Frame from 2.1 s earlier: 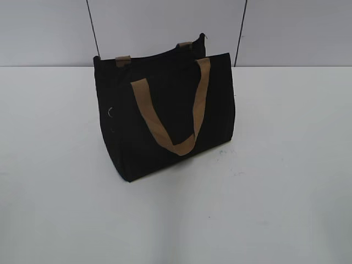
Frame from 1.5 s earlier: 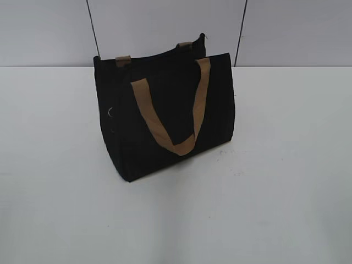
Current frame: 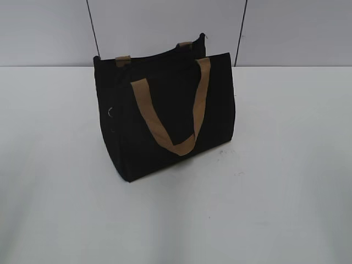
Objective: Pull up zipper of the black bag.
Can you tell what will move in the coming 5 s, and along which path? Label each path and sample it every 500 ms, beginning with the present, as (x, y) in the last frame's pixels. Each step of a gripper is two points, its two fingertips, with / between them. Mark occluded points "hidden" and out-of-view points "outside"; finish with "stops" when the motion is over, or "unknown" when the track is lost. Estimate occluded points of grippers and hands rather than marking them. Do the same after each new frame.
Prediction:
metal zipper pull with ring: (112, 109) (112, 109) (112, 109) (112, 109) (112, 109) (113, 108) (112, 108) (104, 93) (107, 73) (119, 66) (117, 66)
robot's left gripper: outside outside (38, 103)/(55, 118) (90, 134)/(98, 152) (104, 119)/(112, 135) (107, 119)/(116, 133) (110, 119)/(117, 129) (108, 116)/(109, 117) (92, 81)/(93, 82) (86, 66)/(87, 67) (86, 65)/(87, 67)
robot's right gripper: outside outside outside outside outside outside outside outside outside outside (142, 27)/(153, 8)

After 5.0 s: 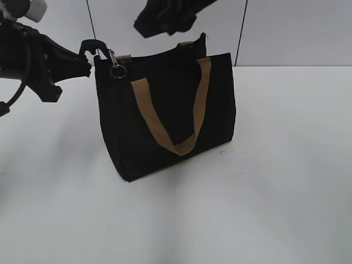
metal zipper pull with ring: (117, 67) (115, 68) (114, 69) (113, 70) (112, 67) (113, 66) (114, 65) (115, 64) (114, 62) (113, 62) (130, 59)
robot's left gripper: (86, 66)/(87, 67) (86, 66)/(87, 67) (86, 65)/(87, 67) (85, 65)/(86, 66) (83, 63)/(84, 65) (84, 63)/(85, 65) (86, 62)/(87, 64) (90, 60)/(91, 61) (86, 62)/(87, 63) (73, 96)/(74, 97) (66, 105)/(67, 107)
robot's right gripper: (137, 33)/(147, 13) (116, 70)/(125, 53) (118, 78)/(124, 67) (121, 77)/(122, 74) (117, 81)/(124, 69) (114, 69)/(122, 54) (115, 75)/(122, 62) (114, 75)/(121, 64) (118, 70)/(118, 70) (118, 61)/(118, 61) (145, 53)/(145, 53)

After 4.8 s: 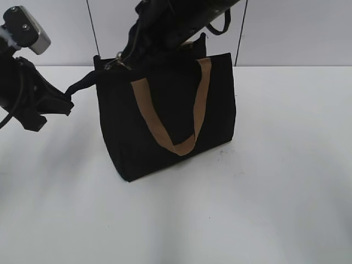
metal zipper pull with ring: (116, 62) (161, 51) (195, 45) (196, 53) stops
robot's left gripper: (70, 105)/(70, 106) (56, 108)/(57, 109) (57, 107)/(58, 108) (57, 98)/(63, 106) (23, 85)/(46, 93) outside/(1, 78) outside outside outside outside outside
robot's right gripper: (129, 57)/(129, 57) (169, 50)/(169, 50) (216, 41)/(216, 41) (226, 35)/(237, 28) (268, 27)/(286, 16) outside outside outside outside outside outside

